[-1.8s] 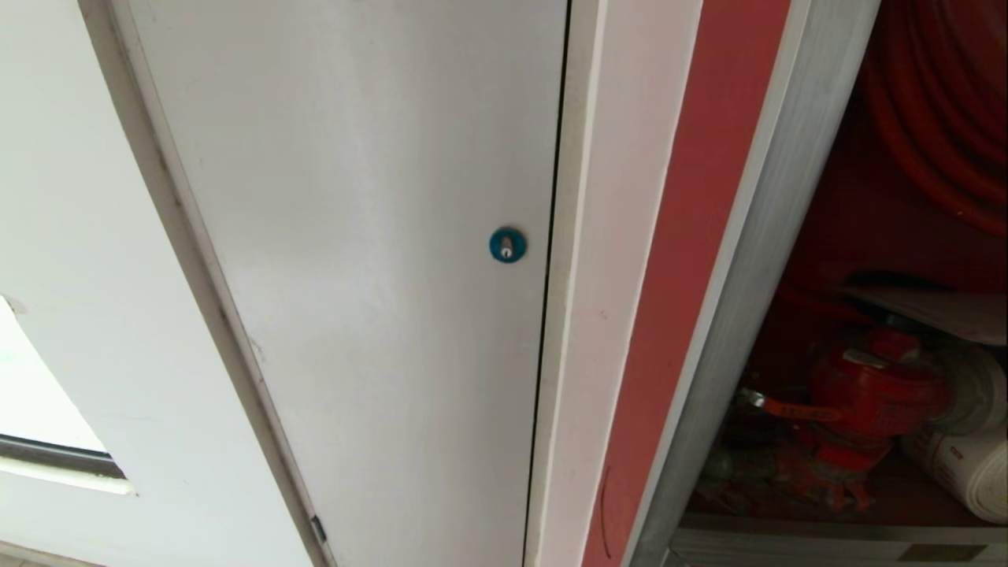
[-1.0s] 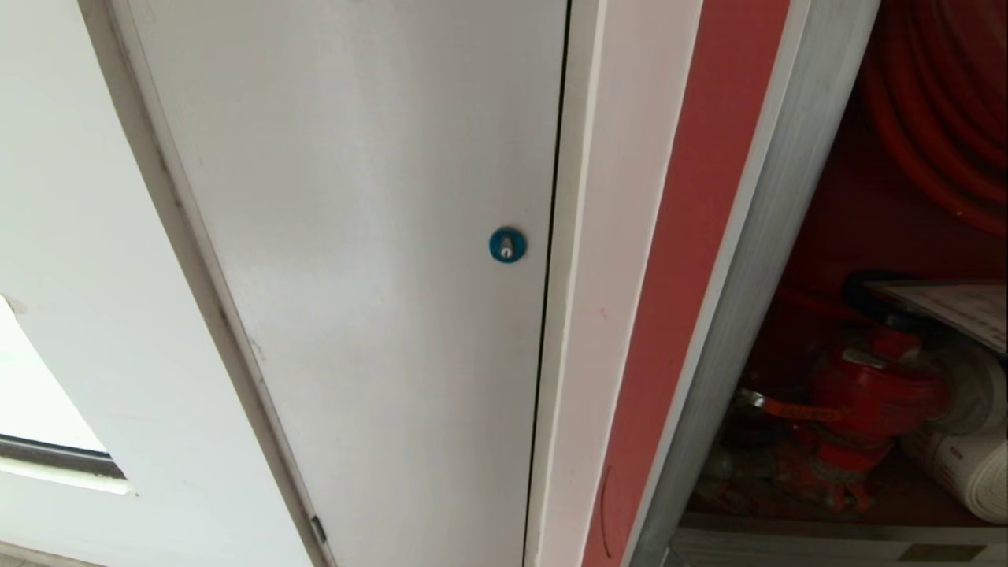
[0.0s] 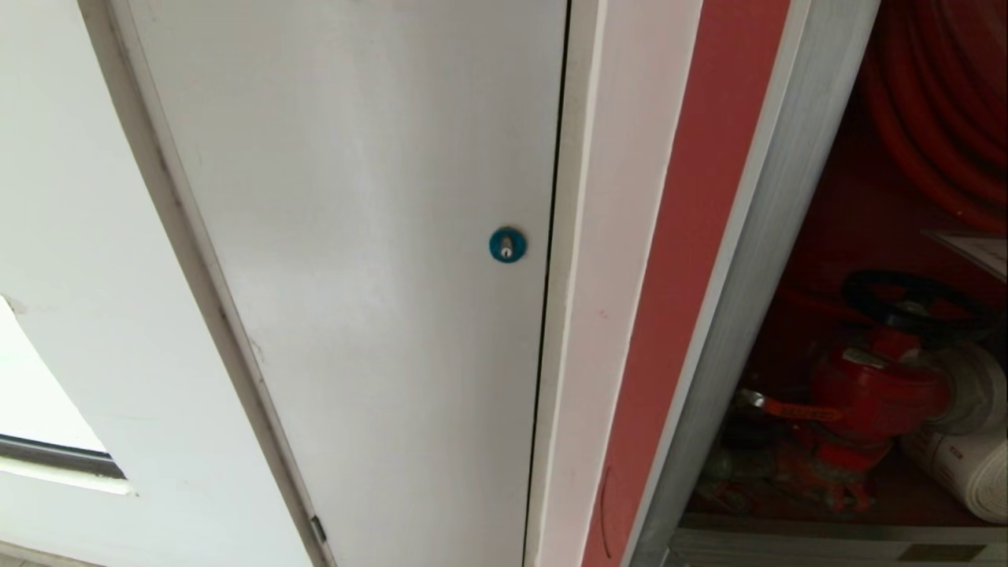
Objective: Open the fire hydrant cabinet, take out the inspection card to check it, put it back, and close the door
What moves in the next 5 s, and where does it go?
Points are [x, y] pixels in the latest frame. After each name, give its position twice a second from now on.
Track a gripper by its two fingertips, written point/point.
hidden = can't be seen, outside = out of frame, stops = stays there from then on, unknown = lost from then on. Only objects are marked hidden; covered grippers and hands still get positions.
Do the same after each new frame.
laminated inspection card: [995, 261] hidden hidden hidden [984, 449] [923, 374] [852, 287] [774, 215] [697, 271] [663, 302] [655, 319]
right gripper: outside outside outside outside outside outside outside [807, 384]/[814, 377] [728, 424]/[737, 415] [696, 458]/[706, 448] [696, 492]/[706, 480]

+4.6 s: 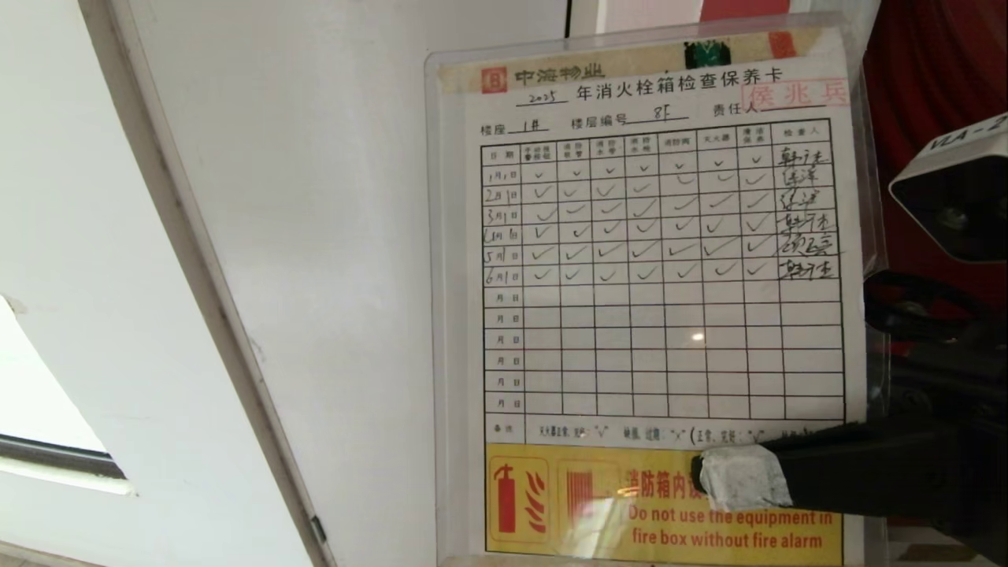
laminated inspection card: [657, 307] [654, 322] [651, 338] [649, 351] [649, 356] [666, 352] [752, 308] [844, 300] [917, 333] [944, 344] [973, 307]
right gripper: [691, 465]/[701, 454] [698, 498]/[707, 487] [704, 532]/[713, 520] [709, 560]/[719, 547] [711, 563]/[720, 552] [721, 552]/[730, 542] [764, 483]/[772, 474] [892, 484]/[898, 475] [989, 481]/[994, 473] outside outside

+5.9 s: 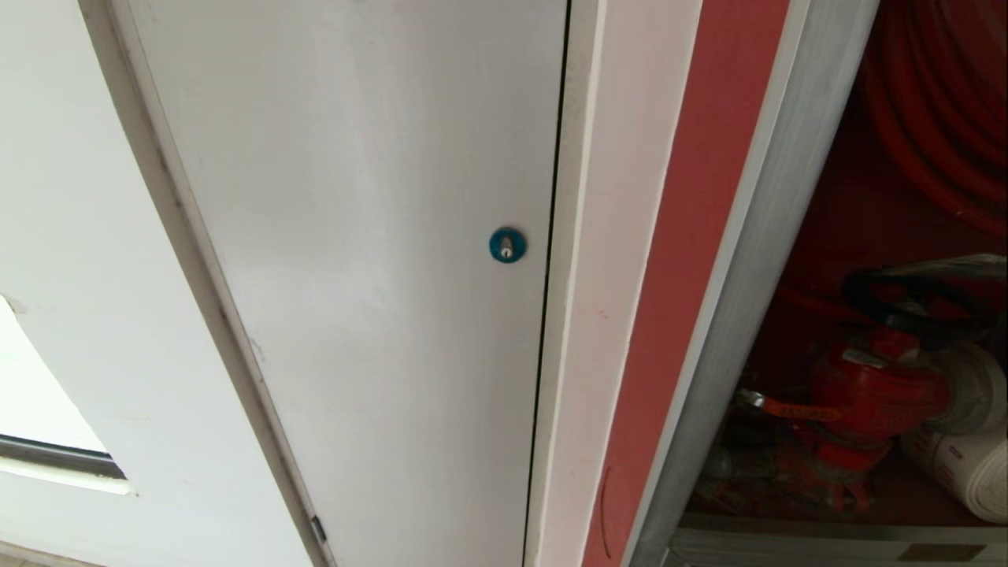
laminated inspection card: [986, 273] [960, 250] [956, 265] [964, 281] [958, 296] [951, 302] [948, 299] [939, 299] [930, 299] stops

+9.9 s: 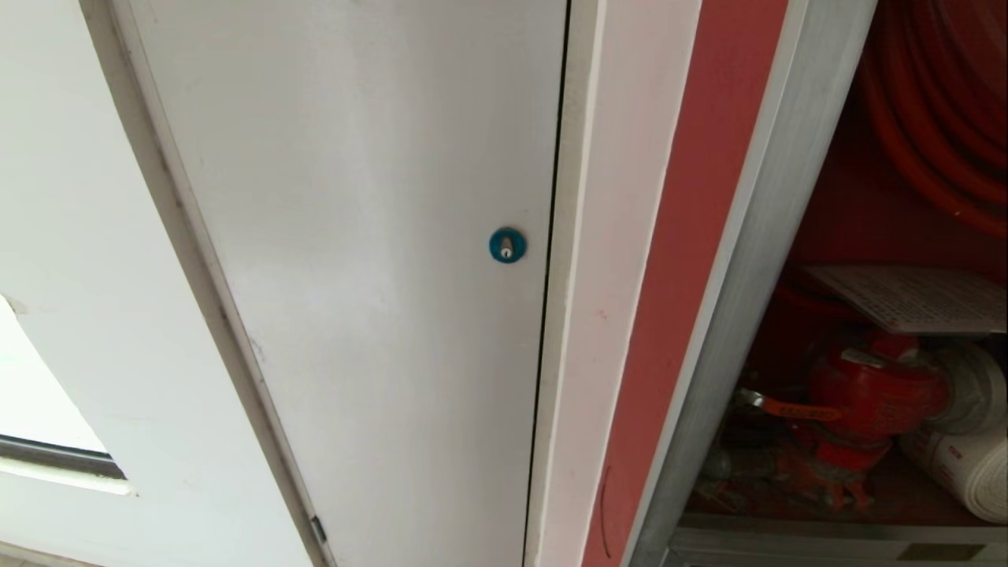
laminated inspection card: [929, 299] [929, 299] [929, 299] [929, 299] [929, 299] [929, 299] [878, 270] [823, 238] [776, 216] [745, 201] [719, 191]

